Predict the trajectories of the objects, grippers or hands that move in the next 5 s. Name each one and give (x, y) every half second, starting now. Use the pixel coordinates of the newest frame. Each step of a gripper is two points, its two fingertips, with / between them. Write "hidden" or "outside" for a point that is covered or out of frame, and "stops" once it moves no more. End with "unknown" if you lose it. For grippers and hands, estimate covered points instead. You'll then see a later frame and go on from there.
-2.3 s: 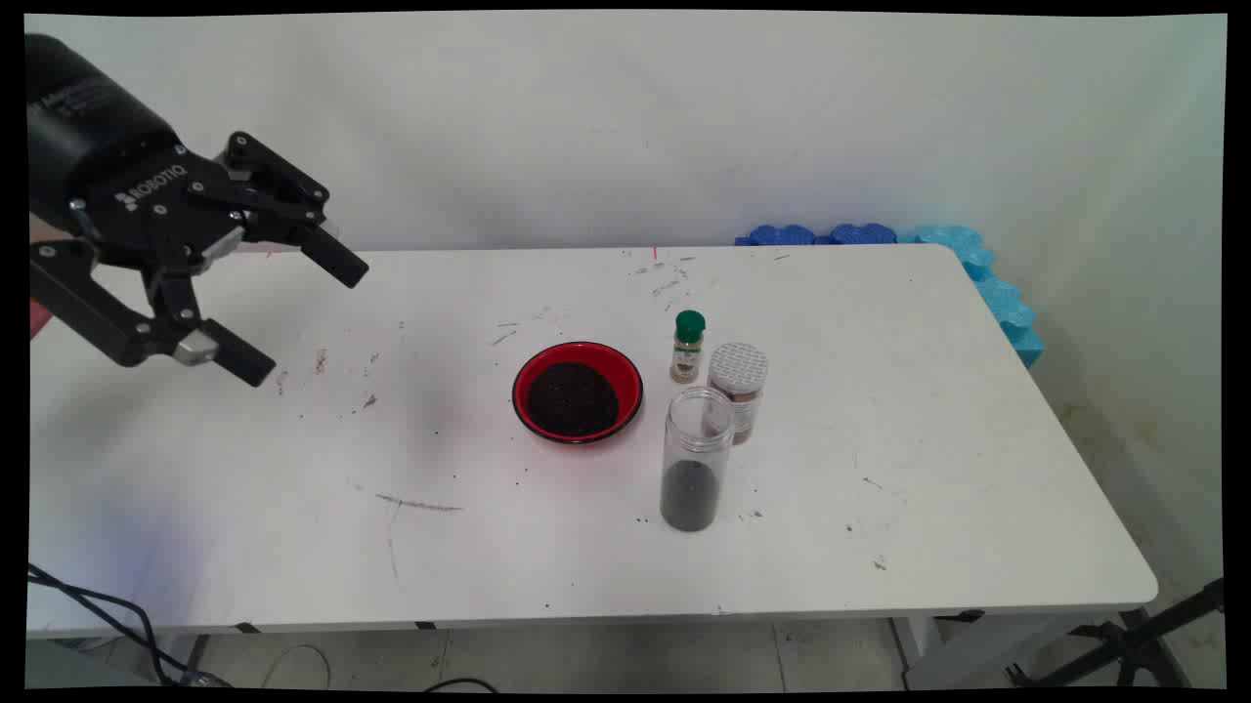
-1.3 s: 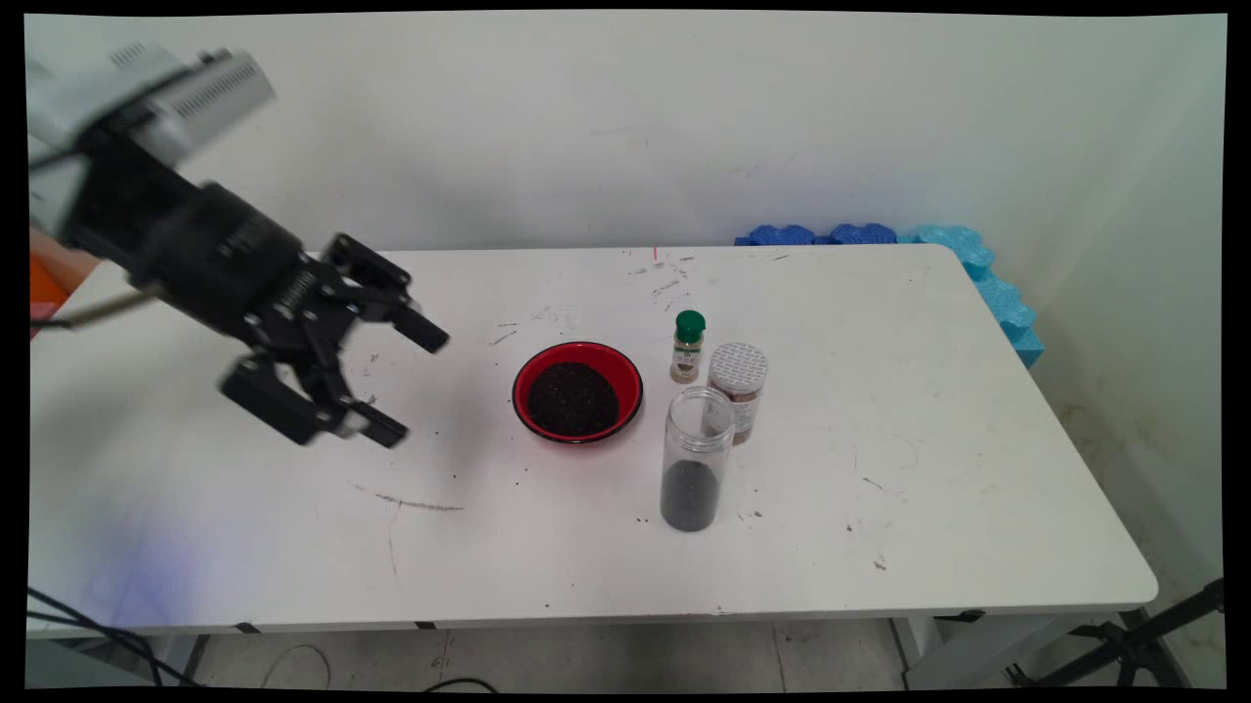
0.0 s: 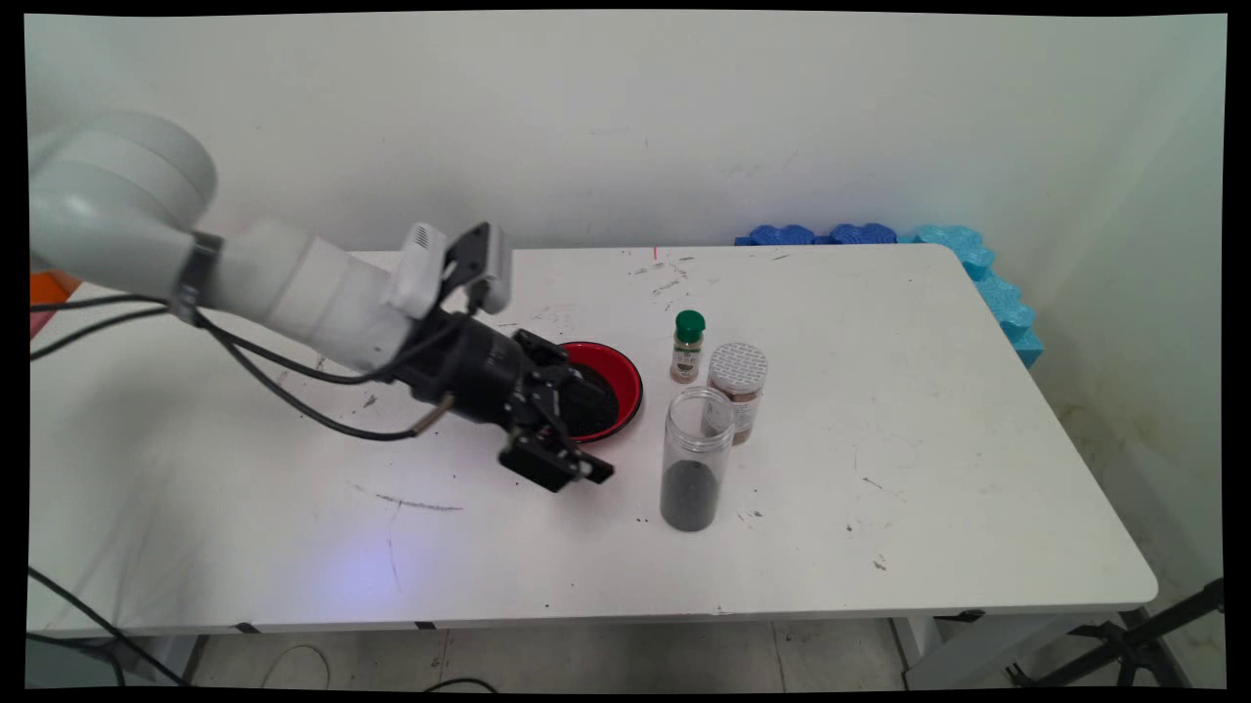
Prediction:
tall clear plastic jar: (694, 459) (694, 459) (694, 459) (693, 459) (692, 459) (679, 452) (639, 432) (585, 402) (542, 373) (528, 358) (547, 358)
black two-finger gripper: (608, 473)/(598, 396) (650, 479)/(634, 407) (683, 484)/(664, 415) (692, 481)/(675, 419) (701, 478)/(686, 424) (692, 473)/(680, 421) (647, 458)/(640, 404) (588, 430)/(588, 375) (544, 398)/(549, 345) (531, 377)/(537, 328) (554, 364)/(552, 326)

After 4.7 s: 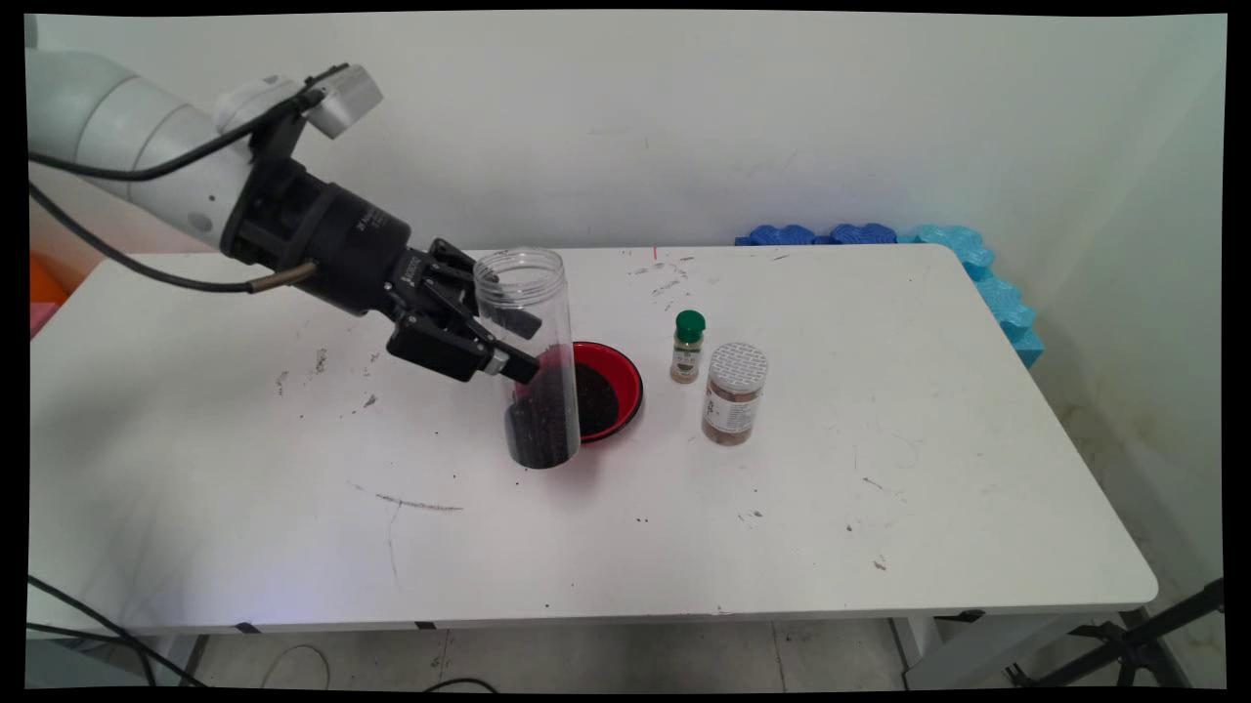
tall clear plastic jar: (532, 357) (561, 359) (578, 366) (596, 378) (612, 383) (623, 384) (627, 385) (631, 380) (636, 371) (642, 361) (647, 347)
black two-finger gripper: (536, 371)/(540, 326) (570, 358)/(563, 326) (590, 356)/(576, 336) (611, 358)/(586, 353) (627, 353)/(592, 365) (637, 344)/(592, 373) (638, 338)/(589, 378) (634, 328)/(588, 377) (635, 319)/(593, 376) (638, 310)/(599, 375) (639, 299)/(604, 371)

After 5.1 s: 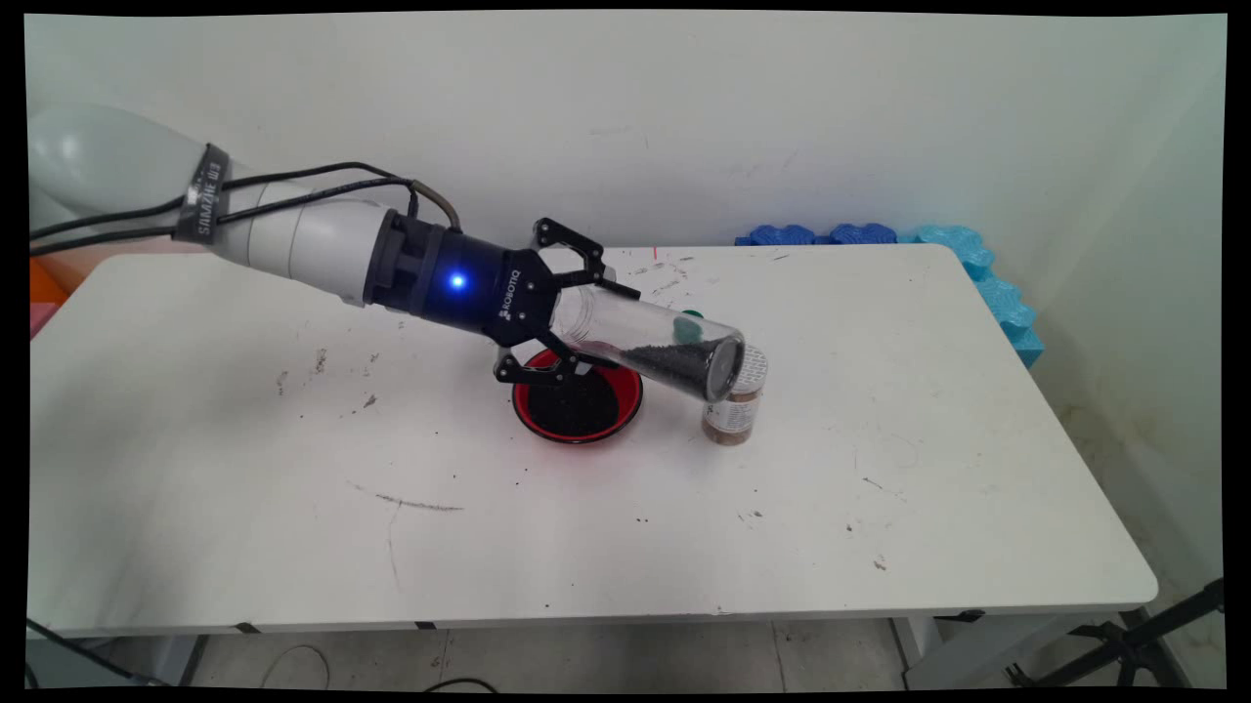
tall clear plastic jar: (649, 342) (651, 327) (655, 314) (657, 302) (659, 289) (661, 276) (665, 261) (668, 245) (672, 230) (676, 213) (680, 197)
black two-finger gripper: (639, 295)/(606, 369) (639, 282)/(616, 357) (639, 271)/(623, 348) (641, 264)/(627, 338) (641, 254)/(632, 329) (642, 244)/(636, 318) (643, 233)/(642, 305) (644, 221)/(648, 290) (646, 210)/(654, 275) (647, 199)/(660, 258) (647, 188)/(664, 242)

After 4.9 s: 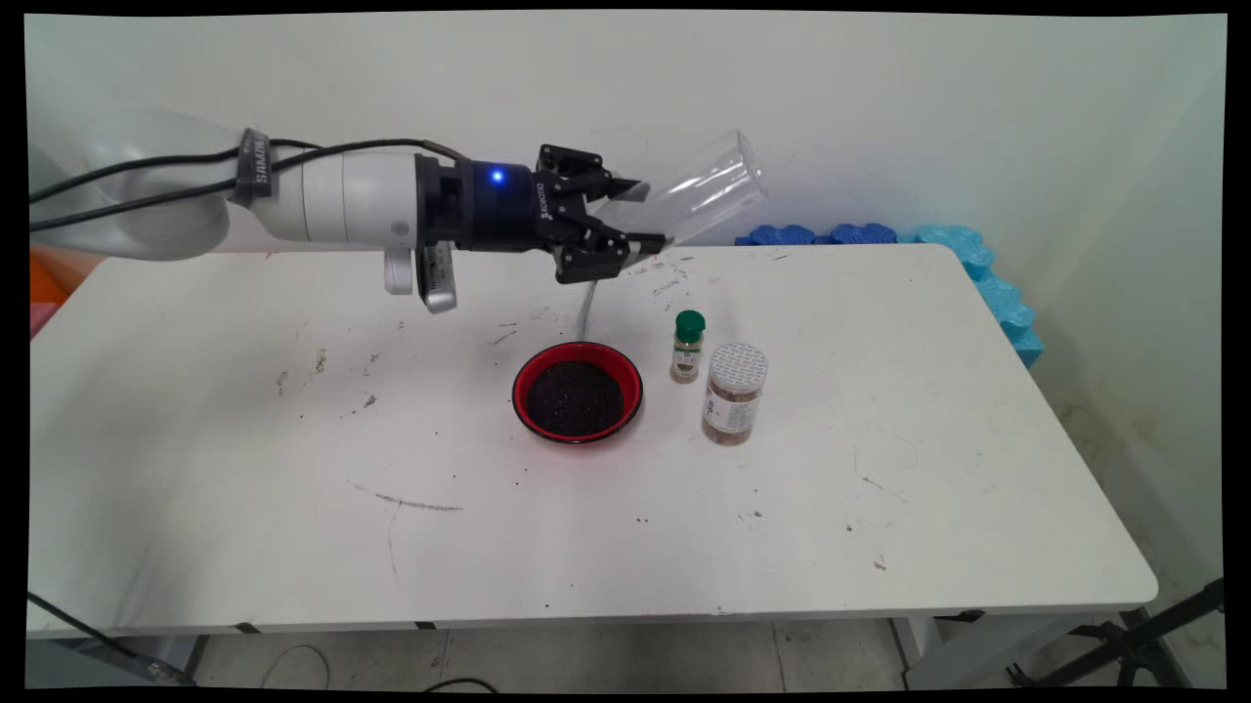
tall clear plastic jar: (680, 199) (680, 184) (682, 168) (684, 153) (684, 151) (680, 153) (668, 161) (657, 179) (653, 197) (649, 216) (645, 235)
black two-finger gripper: (647, 189)/(665, 244) (645, 179)/(663, 230) (645, 164)/(665, 217) (645, 149)/(666, 202) (645, 144)/(664, 201) (644, 144)/(661, 205) (638, 149)/(651, 216) (635, 153)/(641, 225) (636, 160)/(633, 232) (636, 171)/(626, 238) (637, 181)/(619, 244)

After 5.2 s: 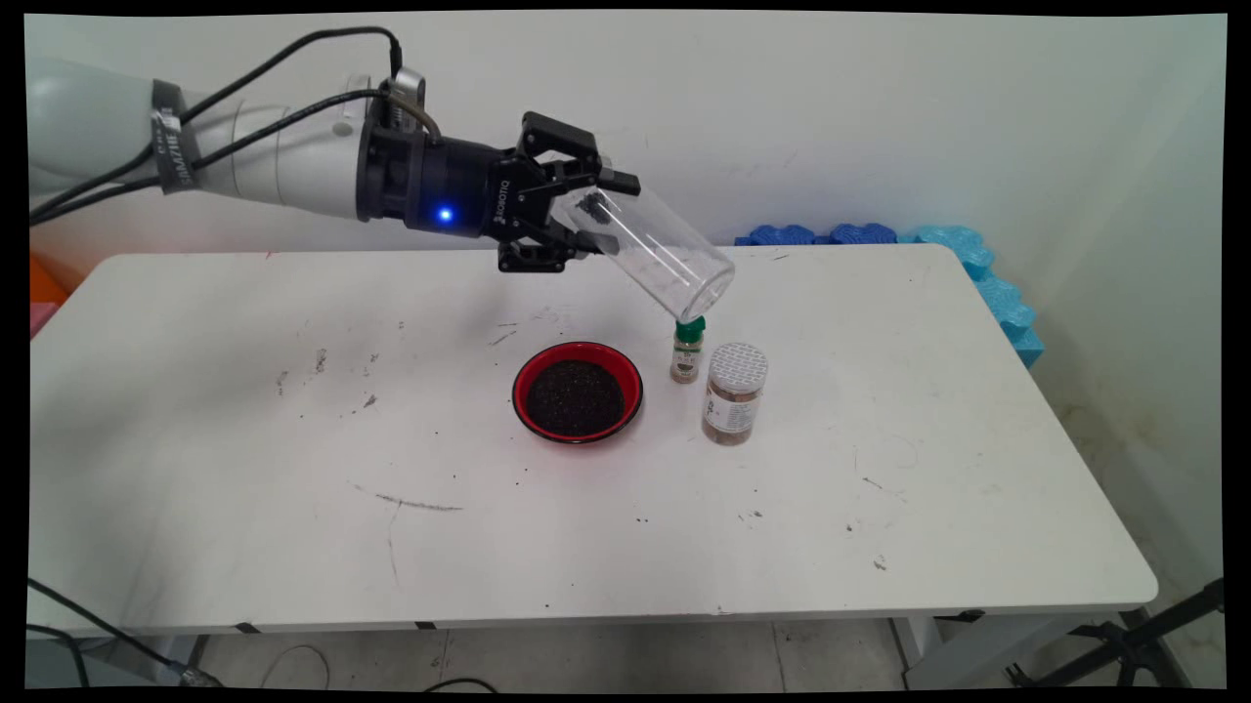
tall clear plastic jar: (643, 242) (638, 249) (632, 257) (626, 276) (621, 297) (619, 324) (622, 354) (624, 369) (626, 384) (626, 404) (623, 428)
black two-finger gripper: (637, 186)/(616, 246) (636, 204)/(613, 251) (635, 222)/(610, 255) (633, 256)/(613, 265) (631, 291)/(616, 276) (630, 330)/(620, 295) (632, 369)/(624, 322) (634, 384)/(625, 335) (636, 398)/(627, 348) (636, 418)/(627, 367) (633, 445)/(624, 391)

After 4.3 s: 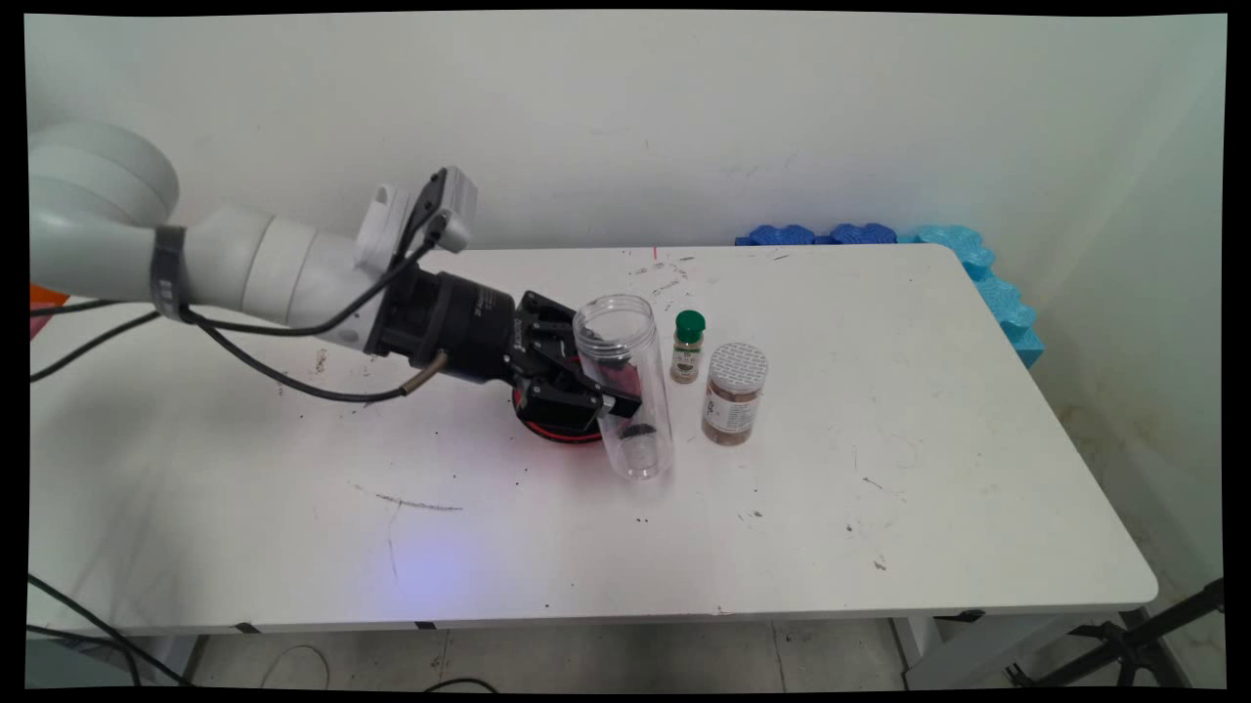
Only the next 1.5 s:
tall clear plastic jar: (628, 392) (624, 417) (621, 439) (617, 450)
black two-finger gripper: (637, 406)/(628, 355) (634, 432)/(625, 379) (631, 457)/(623, 402) (626, 473)/(618, 417)

